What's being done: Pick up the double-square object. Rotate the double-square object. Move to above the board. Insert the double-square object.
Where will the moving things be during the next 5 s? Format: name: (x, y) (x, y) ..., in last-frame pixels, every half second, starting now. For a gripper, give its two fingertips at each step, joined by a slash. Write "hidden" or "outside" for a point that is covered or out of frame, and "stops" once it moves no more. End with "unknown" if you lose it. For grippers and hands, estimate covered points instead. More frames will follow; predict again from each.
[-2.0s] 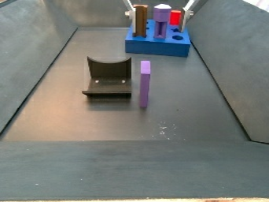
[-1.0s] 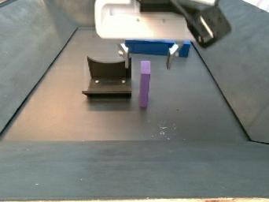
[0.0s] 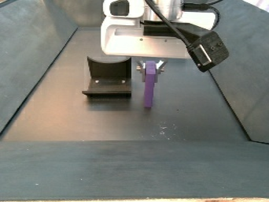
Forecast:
purple double-square object: (149, 84) (150, 83) (149, 84) (162, 62) (174, 41) (187, 20) (192, 5) stops
gripper: (139, 79)/(160, 80) (143, 79)/(158, 80) (142, 80)/(157, 80) (157, 64)/(172, 64) (169, 39)/(184, 39) (178, 12)/(195, 13) outside outside outside outside outside

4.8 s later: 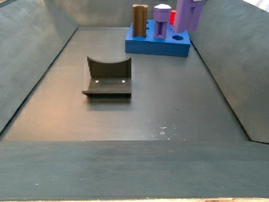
purple double-square object: (190, 5) (190, 6) (187, 22) (184, 37) (181, 53) (180, 58) (179, 63) (177, 68) stops
gripper: outside outside (188, 8)/(193, 14) (183, 31)/(187, 37) (179, 48)/(183, 55) (176, 61)/(180, 68) (174, 53)/(182, 69) (178, 35)/(187, 49) (175, 33)/(193, 47) (171, 34)/(197, 46) (168, 36)/(200, 44)

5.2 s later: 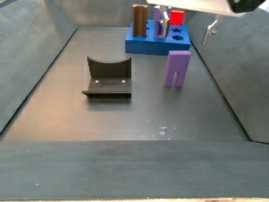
purple double-square object: (177, 68) (177, 68) (177, 68) (177, 68) (179, 67) (182, 55) (185, 36) (189, 13) (195, 1) hidden hidden
gripper: (167, 36)/(200, 43) (167, 39)/(200, 41) (167, 44)/(199, 45) (165, 59)/(195, 60) (171, 66)/(185, 66) (173, 52)/(188, 52) (176, 32)/(193, 33) (180, 5)/(199, 6) outside outside outside

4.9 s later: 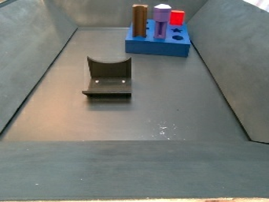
purple double-square object: hidden hidden hidden hidden hidden (141, 0) (143, 8) (143, 11) (143, 14) (142, 16) (141, 20)
gripper: outside outside outside outside outside outside (139, 5)/(149, 6) (140, 8)/(149, 8) (139, 11)/(149, 12) (138, 12)/(147, 12) (137, 17)/(146, 17)

